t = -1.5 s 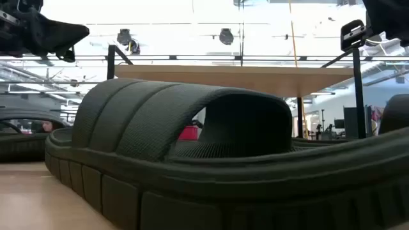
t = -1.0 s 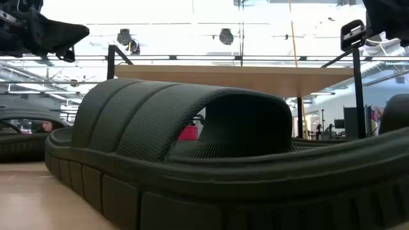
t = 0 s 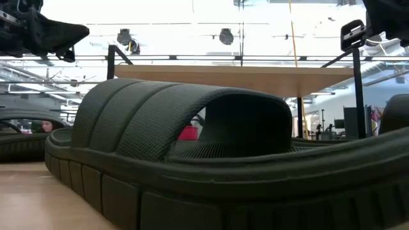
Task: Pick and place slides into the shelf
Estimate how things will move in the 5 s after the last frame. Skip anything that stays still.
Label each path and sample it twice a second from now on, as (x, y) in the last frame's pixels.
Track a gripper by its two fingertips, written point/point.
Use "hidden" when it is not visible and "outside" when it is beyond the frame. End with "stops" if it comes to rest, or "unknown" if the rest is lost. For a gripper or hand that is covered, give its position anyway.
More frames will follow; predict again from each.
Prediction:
robot's left gripper: (88, 31)/(87, 30) (88, 31)/(87, 30) (88, 31)/(87, 30) (88, 31)/(87, 30) (88, 31)/(87, 30) (88, 31)/(87, 30) (90, 20)/(88, 19) (98, 35)/(98, 35) stops
robot's right gripper: outside outside outside outside outside outside outside (336, 5)/(334, 11) (367, 38)/(365, 46) outside/(401, 85) outside

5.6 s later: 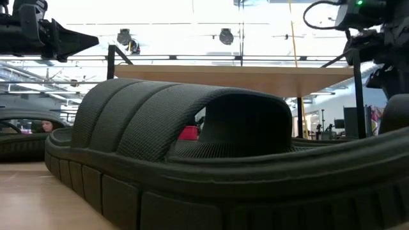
robot's left gripper: (99, 41)/(99, 40) (99, 43)/(99, 43) (99, 45)/(99, 44) (99, 45)/(99, 45) (99, 46)/(99, 45) (99, 48)/(99, 48) (99, 50)/(99, 49) (99, 53)/(99, 53) stops
robot's right gripper: outside/(403, 105) outside outside outside outside outside outside outside outside outside outside

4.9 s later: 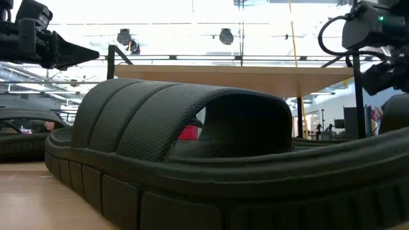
black slide sandal: hidden hidden (394, 109) (392, 65) (382, 18) (355, 10) (315, 16) (309, 32) (302, 48) (297, 59) (295, 59)
robot's right gripper: outside outside outside outside outside outside (308, 1)/(308, 1) (298, 36)/(298, 36) (296, 55)/(296, 55) (293, 64)/(290, 68) (291, 67)/(284, 74)

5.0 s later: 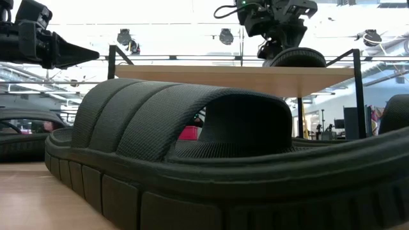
robot's right gripper: (291, 67)/(284, 74) (290, 56)/(280, 64) (278, 41)/(273, 44) (280, 4)/(278, 3) (289, 31)/(286, 28) (296, 60)/(288, 45) (293, 57)/(287, 43) (294, 67)/(289, 50) (288, 60)/(287, 52) (287, 51)/(287, 50) (290, 45)/(290, 45)

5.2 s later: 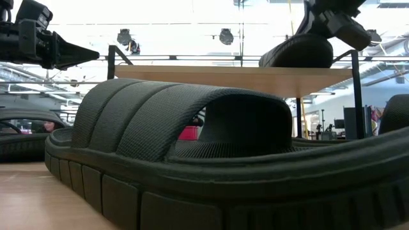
robot's left gripper: (99, 56)/(99, 56) (99, 56)/(99, 56) (99, 56)/(99, 56) (99, 56)/(99, 56) (99, 56)/(99, 56) (99, 56)/(99, 56) (99, 56)/(99, 56) (99, 56)/(99, 56) (90, 51)/(90, 50) (77, 65)/(77, 63) (70, 105)/(70, 98)
robot's right gripper: (293, 51)/(293, 51) (297, 58)/(294, 49) (294, 21)/(292, 18) (288, 10)/(288, 10) outside outside outside outside outside outside outside

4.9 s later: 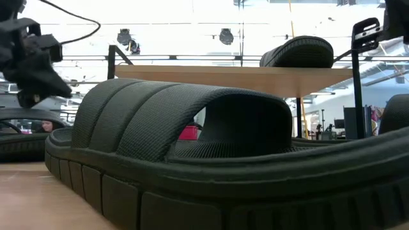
black slide sandal: (27, 136) (27, 136) (27, 136) (27, 136) (27, 126) (34, 90) (73, 56) (111, 21) (155, 5) (192, 19) (215, 32)
robot's left gripper: (71, 99)/(71, 95) (54, 126)/(53, 110) (32, 131)/(27, 103) (42, 129)/(34, 100) (27, 125)/(24, 115) (13, 45)/(12, 44) outside outside outside outside (211, 25)/(210, 24)

